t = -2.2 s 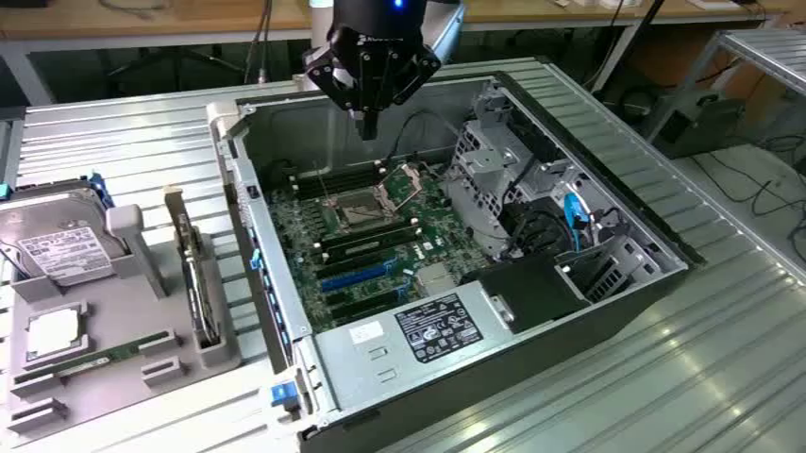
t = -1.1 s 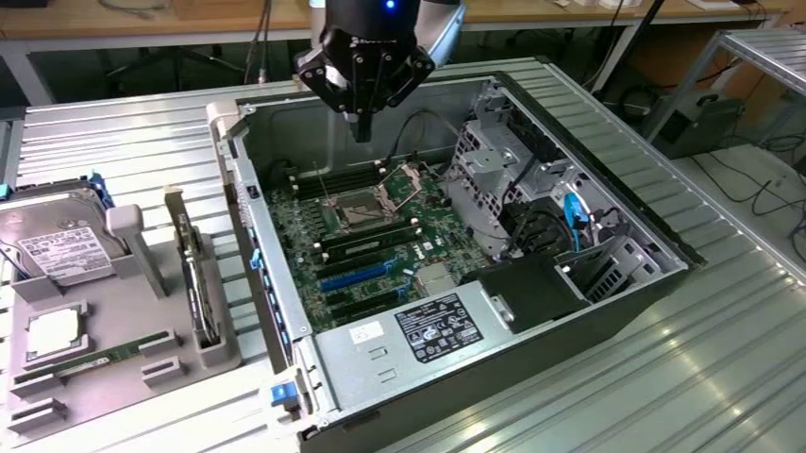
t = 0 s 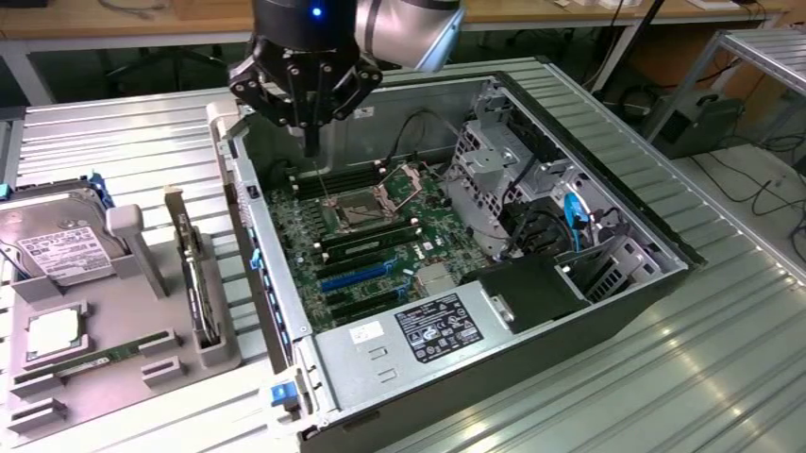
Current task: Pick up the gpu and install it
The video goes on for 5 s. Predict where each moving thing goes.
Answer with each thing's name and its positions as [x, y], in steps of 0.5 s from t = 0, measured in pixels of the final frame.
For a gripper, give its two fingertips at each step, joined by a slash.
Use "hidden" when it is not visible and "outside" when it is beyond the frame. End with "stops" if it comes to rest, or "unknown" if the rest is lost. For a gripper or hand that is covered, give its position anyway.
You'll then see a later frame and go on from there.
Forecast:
gripper: [311, 152]/[310, 152] [288, 158]/[288, 158] [267, 166]/[266, 166] [243, 178]/[243, 178] [223, 190]/[222, 191] [202, 207]/[201, 207] [185, 216]/[185, 216] [185, 216]/[185, 216] [185, 216]/[185, 216] [193, 214]/[177, 217] [201, 216]/[161, 223]

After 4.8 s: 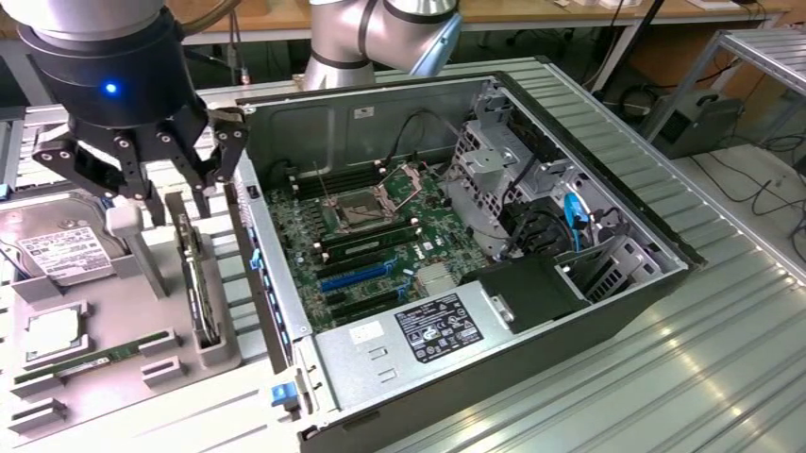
gripper: [203, 213]/[167, 219] [192, 223]/[153, 230] [191, 232]/[153, 240] [194, 239]/[156, 246] [196, 245]/[159, 252] [198, 250]/[162, 257] [200, 257]/[165, 264] [203, 263]/[168, 270] [205, 269]/[171, 276] stops

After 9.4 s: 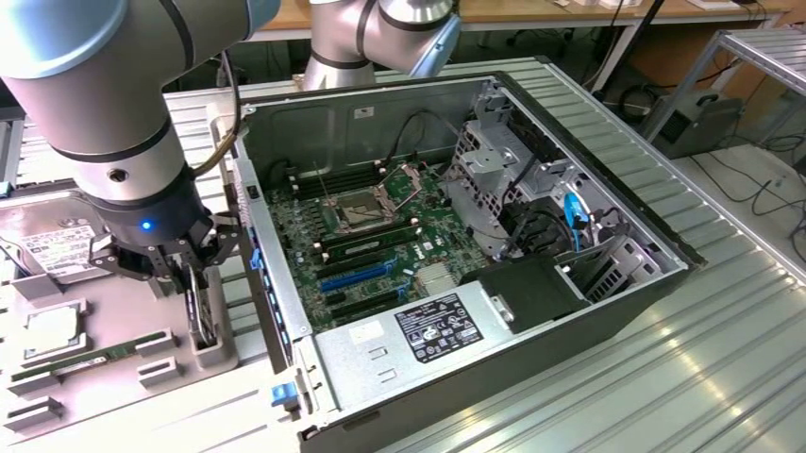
graphics card: [190, 273] [191, 273] [191, 273] [191, 272] [190, 269] [187, 263] [183, 254] [177, 241] [173, 226] [170, 213] [174, 197]
gripper: [204, 283]/[187, 287] [204, 283]/[188, 287] [204, 283]/[188, 287] [203, 282]/[188, 286] [202, 279]/[186, 283] [199, 272]/[183, 276] [194, 259]/[177, 263] [189, 246]/[171, 250] [184, 230]/[165, 234] [183, 216]/[163, 220] [186, 201]/[165, 205]

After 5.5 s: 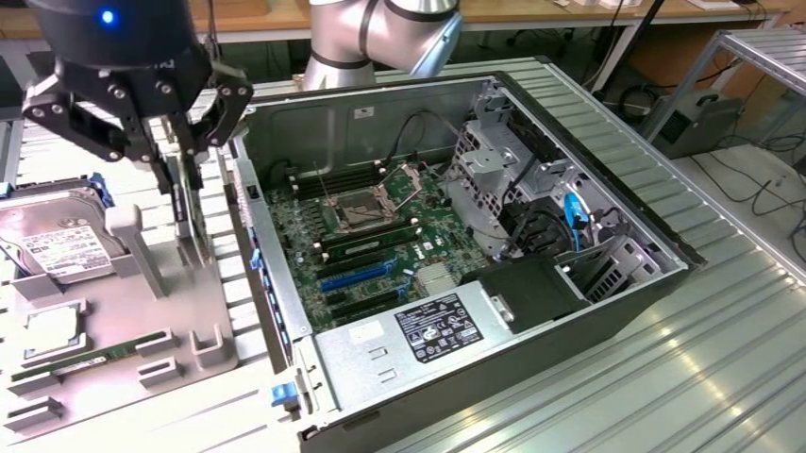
graphics card: [181, 180] [201, 165] [231, 151] [267, 147] [298, 147] [324, 149] [348, 153] [371, 157] [395, 161] [407, 163] [411, 165]
gripper: [195, 183]/[174, 187] [214, 161]/[192, 165] [239, 144]/[217, 147] [273, 138]/[252, 141] [303, 135]/[283, 138] [335, 138]/[317, 141] [360, 142]/[343, 145] [382, 146]/[366, 149] [405, 152]/[389, 155] [414, 156]/[399, 158] [414, 156]/[399, 158]

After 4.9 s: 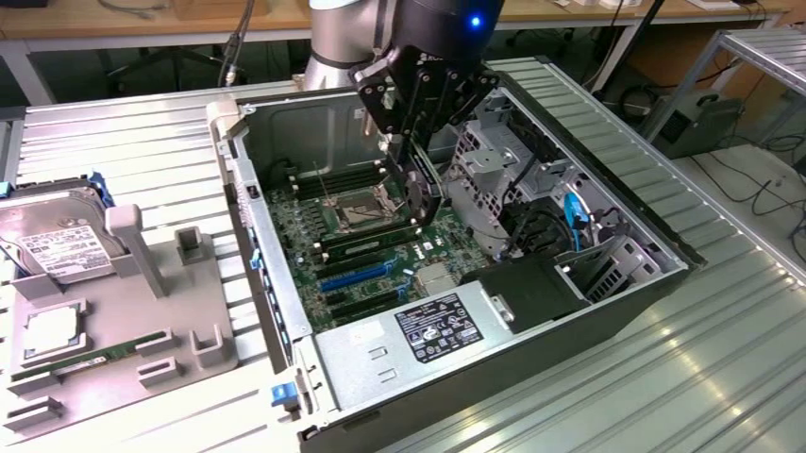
graphics card: [411, 165] [411, 165] [410, 165] [409, 165] [408, 164] [406, 164] [403, 163] [400, 162] [398, 161] stops

